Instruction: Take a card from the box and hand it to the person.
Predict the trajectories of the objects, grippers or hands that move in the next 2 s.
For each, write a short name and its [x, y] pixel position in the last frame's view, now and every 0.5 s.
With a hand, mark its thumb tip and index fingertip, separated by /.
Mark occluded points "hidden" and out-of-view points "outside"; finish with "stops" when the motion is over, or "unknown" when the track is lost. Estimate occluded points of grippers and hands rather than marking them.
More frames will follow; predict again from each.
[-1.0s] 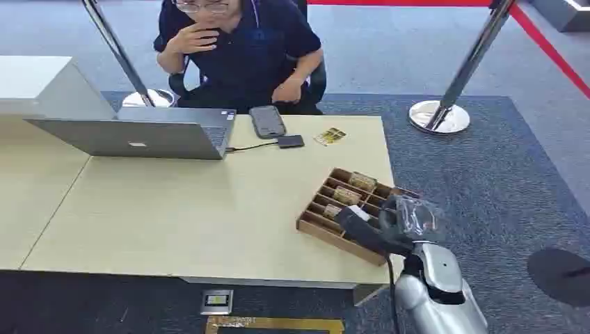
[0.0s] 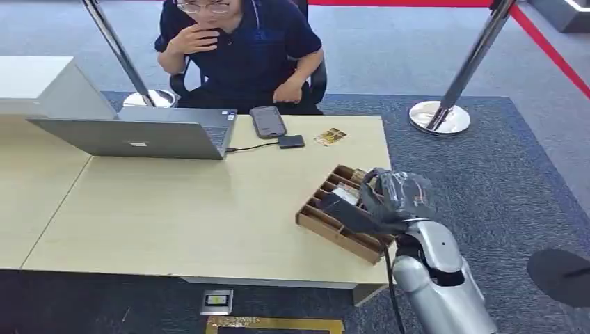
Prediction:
five-fingered robot hand: [364, 186]/[368, 177] [330, 153]/[330, 145] [299, 126]/[299, 117] [286, 126]/[286, 117] [288, 137]/[288, 126]
human hand on the left: [200, 26]/[218, 25] [200, 35]/[218, 38] [228, 69]/[246, 80] [234, 78]/[250, 89] [233, 74]/[248, 85]
human hand on the right: [279, 91]/[274, 102] [280, 90]/[273, 100] [305, 109]/[309, 126] [307, 112]/[313, 127] [313, 123]/[321, 137]

